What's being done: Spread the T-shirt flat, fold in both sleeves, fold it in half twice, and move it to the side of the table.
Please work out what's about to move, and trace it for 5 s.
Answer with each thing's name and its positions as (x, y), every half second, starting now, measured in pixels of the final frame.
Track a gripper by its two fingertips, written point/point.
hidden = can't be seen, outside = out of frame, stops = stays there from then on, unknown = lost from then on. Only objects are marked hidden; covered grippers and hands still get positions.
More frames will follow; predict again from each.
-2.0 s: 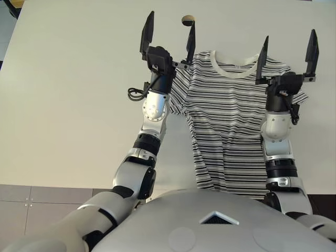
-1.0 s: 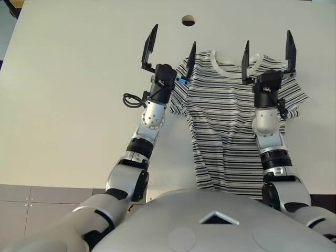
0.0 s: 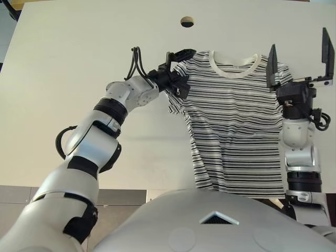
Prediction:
black and white striped T-shirt: (235, 121) (223, 112) (216, 108) (215, 108) (212, 108) (210, 108) (209, 108) stops
left gripper: (196, 51)/(190, 77) (175, 35)/(172, 64) (172, 39)/(175, 71) (189, 70)/(192, 101) (193, 109)/(185, 130) (193, 124)/(181, 143) (191, 124)/(181, 145) (190, 123)/(180, 146) (155, 117)/(150, 143) (148, 104)/(148, 132) (169, 112)/(163, 138)
right gripper: (274, 44)/(324, 27) (261, 52)/(303, 34) (247, 69)/(280, 49) (231, 96)/(249, 73) (227, 113)/(232, 91) (226, 120)/(225, 99) (228, 120)/(227, 99) (229, 120)/(228, 99) (230, 121)/(229, 101) (232, 123)/(236, 99) (223, 150)/(225, 126)

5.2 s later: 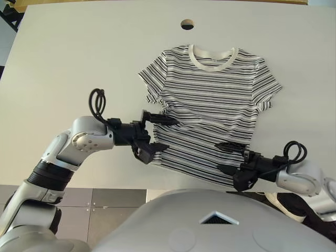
black and white striped T-shirt: (207, 110) (206, 109) (206, 114) (207, 114) (210, 115) (214, 115) (214, 115) (214, 115) (214, 115) (215, 116) (216, 117)
left gripper: (180, 122)/(170, 146) (163, 123)/(152, 144) (144, 98)/(144, 127) (125, 36)/(142, 73) (114, 22)/(130, 56) (125, 47)/(130, 75) (148, 58)/(144, 81) (155, 65)/(148, 82) (148, 71)/(146, 78) (157, 71)/(156, 75) (169, 58)/(171, 66)
right gripper: (216, 166)/(214, 145) (220, 169)/(219, 148) (232, 160)/(235, 136) (230, 157)/(233, 134) (227, 140)/(244, 112) (232, 110)/(271, 73) (239, 96)/(281, 61) (241, 89)/(282, 57) (241, 90)/(281, 58) (242, 90)/(281, 60) (253, 85)/(289, 57)

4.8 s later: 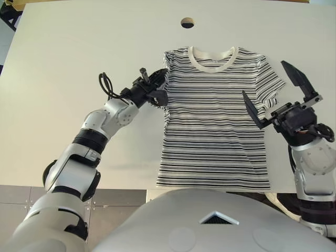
left gripper: (167, 69)/(166, 73) (171, 41)/(179, 55) (175, 13)/(191, 36) (168, 18)/(185, 41) (161, 22)/(180, 45) (160, 25)/(179, 47) (164, 29)/(182, 51) (166, 41)/(183, 63) (165, 53)/(180, 74) (164, 59)/(179, 78) (156, 57)/(171, 77)
right gripper: (243, 90)/(281, 61) (269, 77)/(300, 50) (296, 65)/(319, 40) (289, 74)/(305, 49) (282, 83)/(291, 57) (278, 87)/(281, 69) (279, 81)/(280, 73) (279, 78)/(280, 74) (277, 70)/(279, 67) (246, 75)/(247, 72) (245, 77)/(255, 59)

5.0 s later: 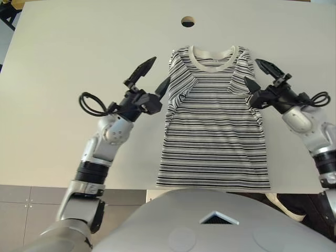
black and white striped T-shirt: (213, 122) (213, 122) (213, 122) (213, 121) (213, 121) (214, 102) (215, 84) (213, 81) (211, 81) (203, 94) (189, 111)
left gripper: (156, 57)/(171, 77) (162, 133)/(161, 151) (169, 167)/(160, 182) (173, 170)/(166, 180) (173, 174)/(172, 176) (173, 121)/(173, 124) (174, 69)/(175, 71) (153, 42)/(162, 50) (123, 27)/(146, 38) (112, 22)/(140, 35) (107, 22)/(136, 36)
right gripper: (245, 77)/(255, 59) (259, 145)/(260, 128) (262, 180)/(257, 163) (256, 182)/(251, 170) (248, 177)/(247, 175) (255, 119)/(255, 116) (261, 61)/(264, 58) (257, 61)/(267, 52) (250, 93)/(256, 82) (213, 128)/(215, 121) (178, 143)/(177, 137)

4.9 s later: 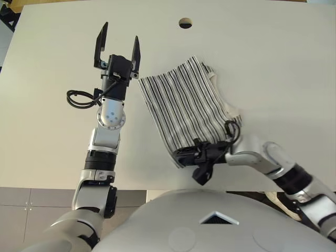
black and white striped T-shirt: (190, 111) (190, 113) (201, 112) (205, 113) (208, 114) (211, 114) (211, 113) (211, 111) (206, 109) (203, 103) (204, 99)
left gripper: (108, 22)/(136, 36) (106, 22)/(136, 36) (117, 31)/(143, 44) (145, 73)/(158, 88) (173, 115)/(172, 132) (190, 141)/(182, 155) (189, 141)/(185, 149) (189, 141)/(187, 143) (185, 116)/(186, 119) (172, 92)/(175, 98) (148, 67)/(162, 81)
right gripper: (174, 156)/(174, 152) (194, 102)/(194, 88) (217, 98)/(219, 86) (227, 117)/(226, 103) (237, 136)/(233, 119) (243, 146)/(238, 131) (243, 144)/(240, 134) (243, 141)/(241, 138) (237, 125)/(238, 120) (232, 101)/(235, 94) (231, 72)/(242, 62)

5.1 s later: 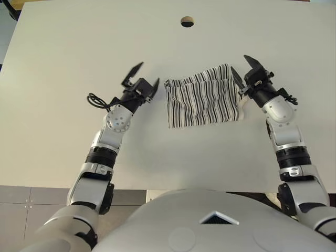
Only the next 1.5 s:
black and white striped T-shirt: (205, 98) (203, 97) (282, 66) (334, 107)
left gripper: (143, 62)/(159, 78) (89, 31)/(127, 43) (90, 35)/(130, 42) (106, 34)/(144, 35)
right gripper: (231, 66)/(244, 55) (191, 102)/(197, 89) (276, 64)/(279, 61) outside

